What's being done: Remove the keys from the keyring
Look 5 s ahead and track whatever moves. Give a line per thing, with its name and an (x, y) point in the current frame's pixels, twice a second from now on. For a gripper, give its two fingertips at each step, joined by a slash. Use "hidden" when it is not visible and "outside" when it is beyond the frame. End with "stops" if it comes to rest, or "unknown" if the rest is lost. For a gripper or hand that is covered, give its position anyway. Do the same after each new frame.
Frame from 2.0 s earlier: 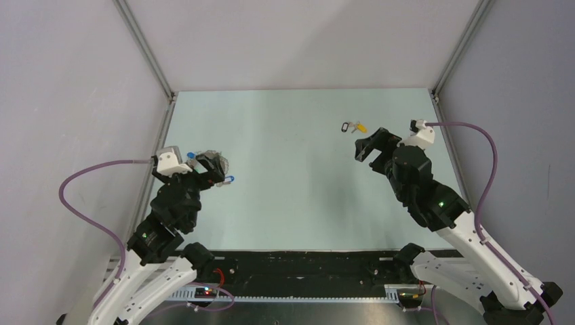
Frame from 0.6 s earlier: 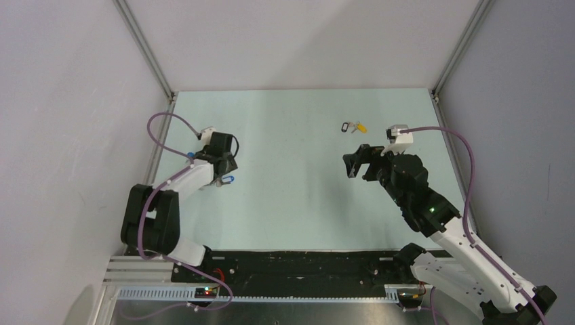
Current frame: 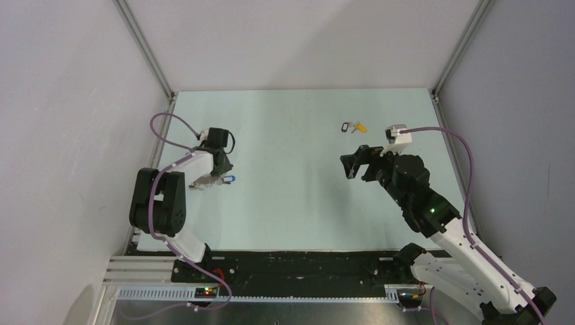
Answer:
large metal keyring with tagged keys: (208, 173) (214, 173) (250, 168) (261, 178) (261, 171) (261, 163) (264, 151) (264, 141) (265, 134) (263, 116) (262, 121)
robot's left gripper: (218, 173)/(223, 170) (232, 169)/(232, 169) (247, 154)/(247, 154) (255, 160)/(255, 160) (253, 150)/(253, 150) (253, 149)/(253, 149) (230, 146)/(250, 149) (235, 166)/(253, 173) (244, 152)/(262, 164) (249, 130)/(262, 138) (253, 128)/(261, 133)
robot's right gripper: (343, 156)/(367, 153) (345, 156)/(370, 153) (319, 172)/(337, 159) (292, 187)/(297, 167) (272, 185)/(273, 163) (267, 167)/(268, 163) (274, 158)/(274, 158) (276, 146)/(276, 146) (277, 138)/(277, 138) (276, 124)/(276, 124) (274, 127)/(274, 127)

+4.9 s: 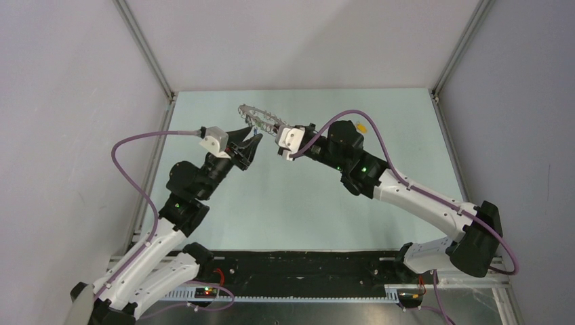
large metal keyring with tagged keys: (262, 120) (262, 122) (268, 153) (284, 156) (285, 174) (290, 165) (288, 168) (281, 174) (282, 177) (282, 181) (286, 176)
robot's left gripper: (252, 128)/(261, 133) (256, 129)/(256, 129) (260, 132)/(260, 132) (272, 149)/(272, 149) (281, 155)/(281, 155) (280, 149)/(280, 149) (285, 152)/(285, 152) (284, 153)/(284, 153) (284, 153)/(284, 153) (285, 155)/(285, 155) (279, 155)/(279, 155)
robot's right gripper: (274, 126)/(274, 126) (274, 128)/(274, 128) (287, 140)/(296, 123) (297, 160)/(301, 148) (293, 163)/(295, 154) (295, 156)/(298, 147) (291, 159)/(292, 152) (287, 165)/(287, 160) (289, 163)/(290, 157) (288, 157)/(288, 157) (288, 162)/(288, 162)

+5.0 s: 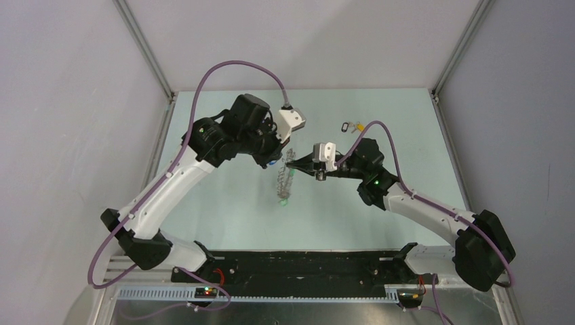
large metal keyring with tagged keys: (287, 175) (283, 174) (279, 176) (286, 171) (285, 171) (283, 169) (284, 165) (278, 172) (271, 161) (288, 145) (304, 134)
robot's left gripper: (279, 155)/(279, 155) (280, 153)/(280, 153) (284, 151)/(284, 151) (284, 151)/(284, 151) (285, 151)/(285, 151) (284, 149)/(284, 149) (278, 149)/(278, 149) (271, 151)/(271, 151) (271, 134)/(271, 134) (282, 109)/(282, 109) (301, 104)/(301, 104)
robot's right gripper: (286, 164)/(286, 164) (283, 165)/(283, 164) (283, 162)/(283, 160) (283, 160)/(283, 159) (284, 156)/(284, 155) (284, 153)/(284, 153) (286, 154)/(287, 149) (296, 142)/(298, 135) (301, 126)/(303, 118) (311, 105)/(314, 98) (323, 106)/(325, 101)

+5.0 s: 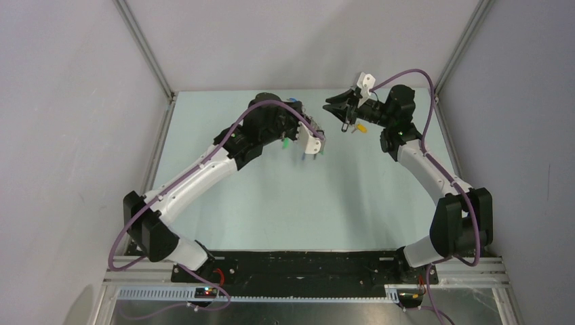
large metal keyring with tagged keys: (305, 133) (309, 124) (318, 132) (313, 141) (310, 141) (316, 143) (311, 144) (301, 146) (291, 149) (290, 176) (303, 185)
robot's left gripper: (300, 104)/(300, 104) (306, 100)/(306, 100) (307, 104)/(307, 104) (311, 113)/(311, 113) (314, 116)/(314, 116) (314, 115)/(314, 115) (313, 115)/(313, 115) (310, 113)/(310, 113) (290, 119)/(290, 119) (287, 150)/(287, 150) (296, 162)/(296, 162)
robot's right gripper: (324, 105)/(326, 100) (308, 120)/(308, 120) (330, 113)/(332, 108) (325, 118)/(326, 111) (318, 123)/(318, 115) (319, 126)/(317, 117) (315, 126)/(316, 116) (318, 122)/(322, 111) (321, 124)/(326, 115) (315, 139)/(319, 129) (326, 144)/(332, 135)

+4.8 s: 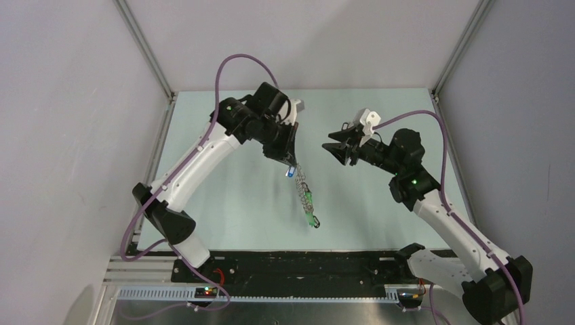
large metal keyring with tagged keys: (304, 192) (301, 170) (305, 169) (294, 151) (292, 152) (293, 157) (293, 156) (292, 156) (291, 157) (292, 156) (297, 154)
robot's left gripper: (295, 165)/(295, 165) (304, 156)/(304, 156) (300, 135)/(300, 135) (296, 126)/(296, 126) (297, 130)/(297, 130) (295, 128)/(295, 128) (295, 128)/(295, 128) (295, 127)/(295, 127) stops
robot's right gripper: (323, 143)/(329, 135) (326, 164)/(331, 154) (308, 188)/(311, 178) (297, 158)/(301, 151) (295, 136)/(299, 131) (292, 134)/(297, 128) (298, 133)/(304, 126) (291, 133)/(296, 127) (291, 131)/(291, 131) (296, 127)/(296, 127) (301, 128)/(301, 128)

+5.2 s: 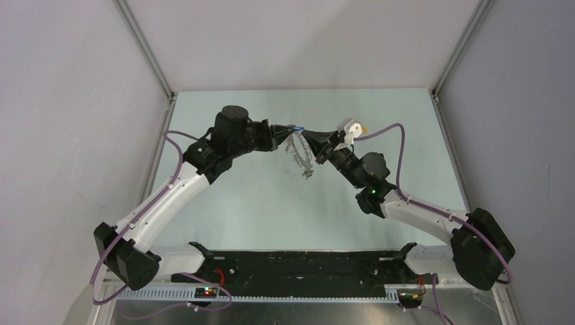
large metal keyring with tagged keys: (300, 154) (290, 148) (289, 147) (287, 147) (290, 150) (285, 147) (287, 154) (285, 154) stops
robot's right gripper: (304, 130)/(304, 130) (302, 140)/(309, 132) (293, 136)/(298, 130) (291, 131)/(291, 131) (290, 135)/(295, 128) (287, 127)/(288, 126) stops

